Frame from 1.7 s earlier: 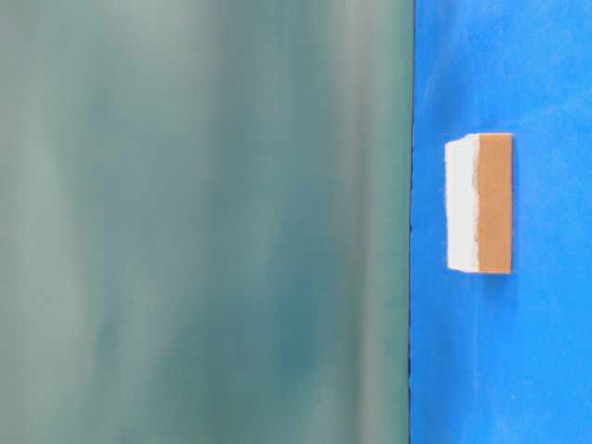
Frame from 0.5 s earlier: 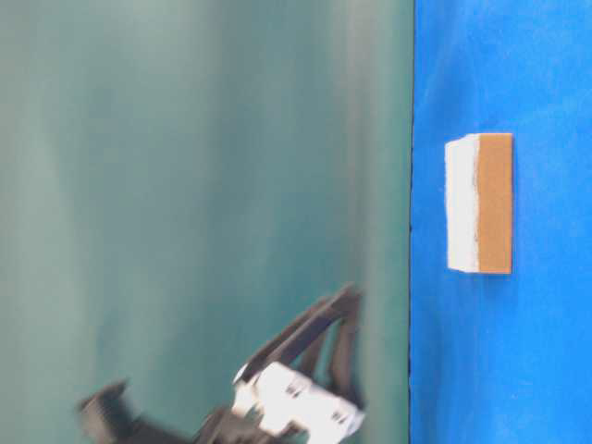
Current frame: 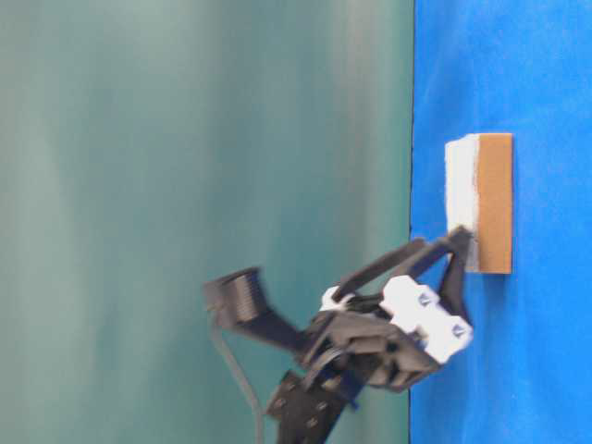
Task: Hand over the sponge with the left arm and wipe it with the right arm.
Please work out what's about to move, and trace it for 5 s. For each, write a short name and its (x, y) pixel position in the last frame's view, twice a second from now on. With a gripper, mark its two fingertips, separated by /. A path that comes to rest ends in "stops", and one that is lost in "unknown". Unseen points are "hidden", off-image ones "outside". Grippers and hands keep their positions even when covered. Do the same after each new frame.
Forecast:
white and orange sponge: (479, 203) (478, 203) (477, 202) (426, 230) (392, 236) (388, 238) (390, 238) (396, 240) (405, 243) (400, 243) (391, 221)
left gripper: (467, 229)/(423, 240) (481, 225)/(445, 234) (494, 221)/(468, 229) (433, 251)/(411, 257) (396, 269)/(372, 276) (393, 276)/(368, 282) (396, 276)/(370, 282) (398, 276)/(372, 283) (400, 277)/(374, 284) (393, 270)/(366, 277) (375, 287)/(347, 283)
right gripper: outside outside outside outside outside (166, 7)/(150, 13) (246, 91)/(235, 109) (343, 169)/(327, 183) (420, 212)/(390, 211) (405, 211)/(385, 207) (396, 187)/(378, 184)

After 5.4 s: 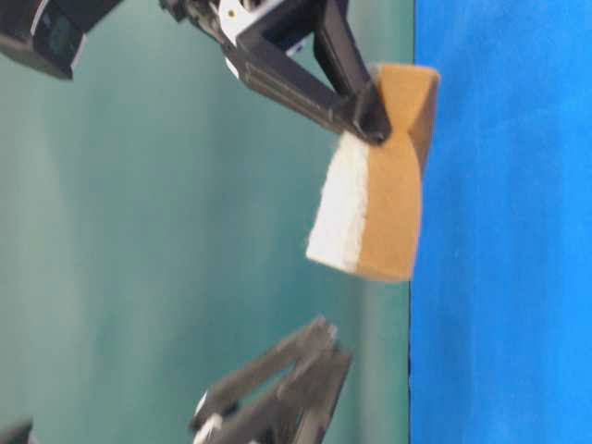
white and orange sponge: (379, 173) (387, 150) (511, 183) (574, 192) (494, 185) (529, 189) (567, 193) (512, 186) (522, 187) (562, 193) (586, 190)
left gripper: (348, 352)/(327, 322) (311, 399)/(295, 388) (302, 410)/(289, 402) stops
right gripper: (383, 139)/(365, 135) (390, 116)/(372, 114) (510, 155)/(493, 152) (581, 168)/(562, 165) (494, 167)/(480, 164) (533, 167)/(519, 165) (575, 168)/(560, 166) (513, 166)/(498, 163) (537, 164)/(521, 161) (580, 166)/(563, 163) (590, 165)/(578, 163)

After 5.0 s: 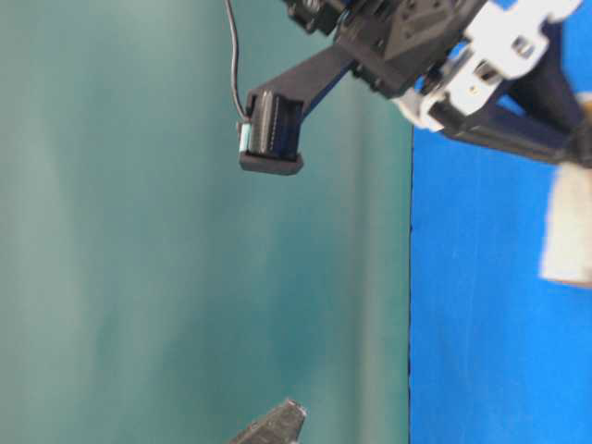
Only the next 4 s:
white and orange sponge: (586, 190) (542, 192) stops
right gripper: (590, 165)/(578, 163) (540, 170)/(523, 167) (539, 171)/(521, 168) (524, 171)/(488, 170) (386, 145)/(357, 149) outside outside outside outside

